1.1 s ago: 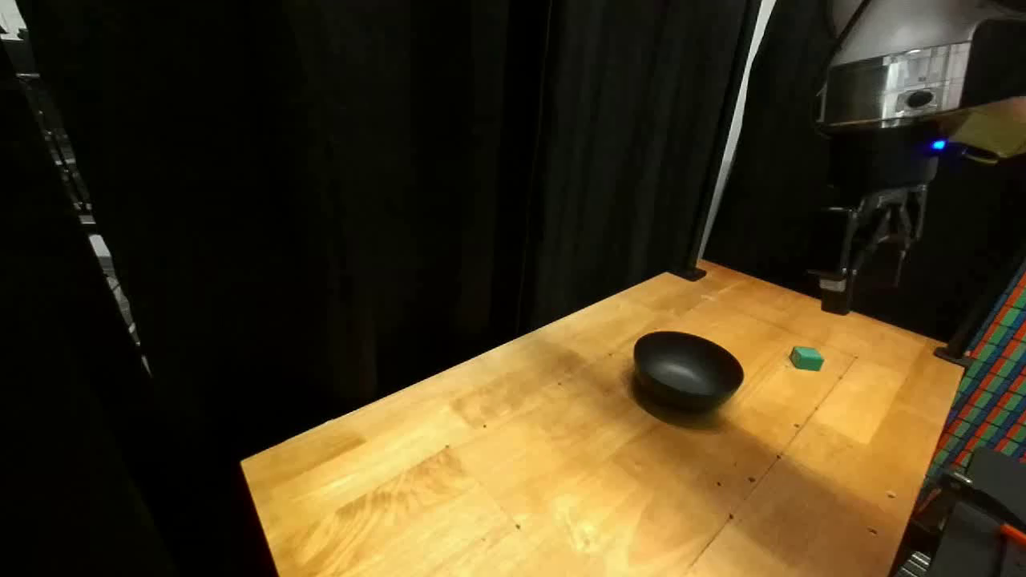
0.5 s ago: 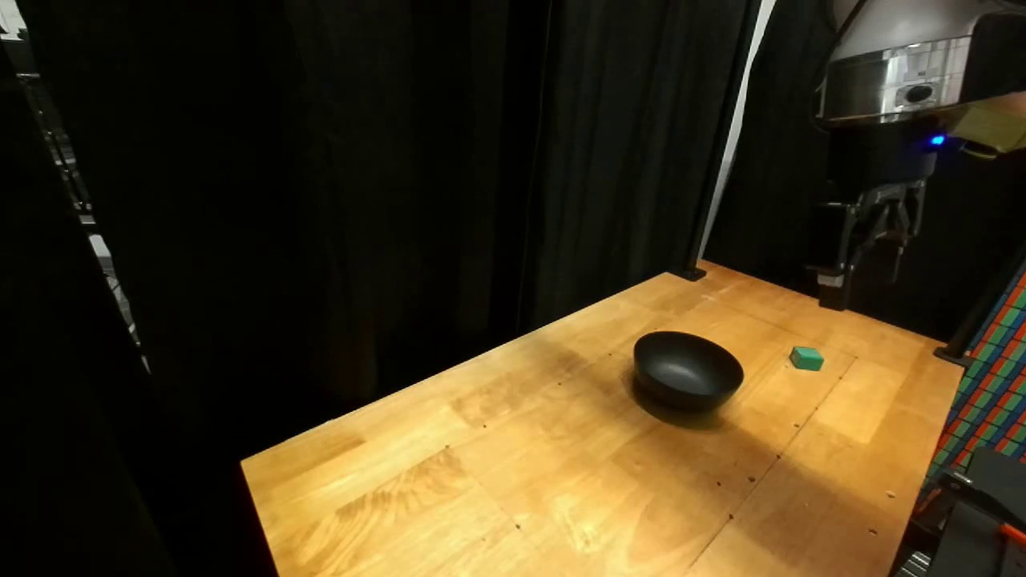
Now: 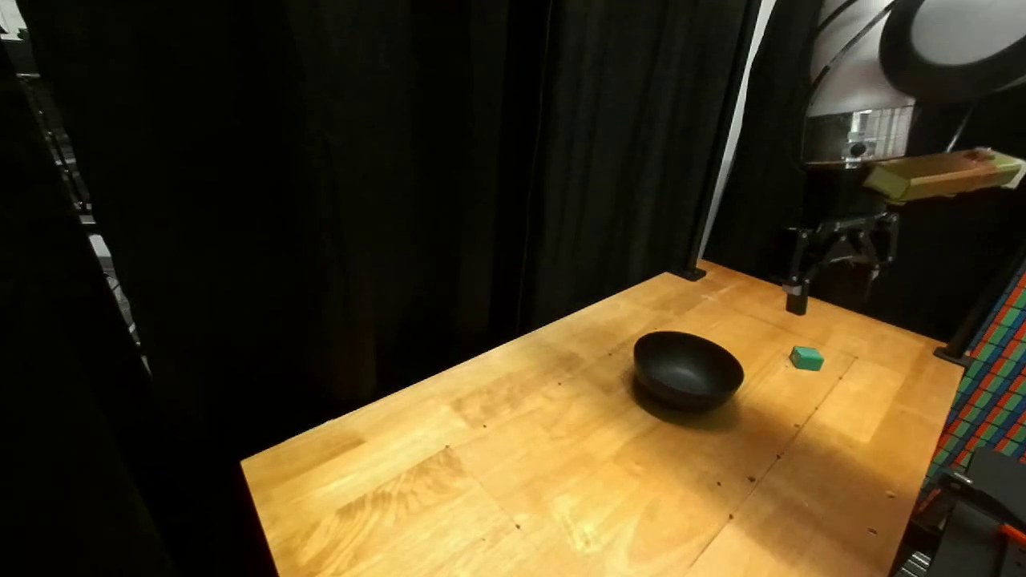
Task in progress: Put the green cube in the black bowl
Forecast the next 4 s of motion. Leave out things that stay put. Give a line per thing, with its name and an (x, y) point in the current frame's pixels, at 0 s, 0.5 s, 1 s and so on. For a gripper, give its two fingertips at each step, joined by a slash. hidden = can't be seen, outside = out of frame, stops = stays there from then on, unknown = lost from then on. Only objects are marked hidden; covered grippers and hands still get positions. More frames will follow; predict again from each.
green cube: (806, 359) (806, 359) (806, 359) (806, 359) (806, 359) (805, 357) (805, 348) (763, 307) (719, 356)
gripper: (857, 298)/(800, 313) (829, 321)/(771, 323) (837, 344)/(780, 340) (834, 358)/(777, 352) (834, 361)/(778, 354) (825, 363)/(789, 357) (824, 350)/(791, 347) (785, 306)/(751, 300) (746, 308)/(703, 296)

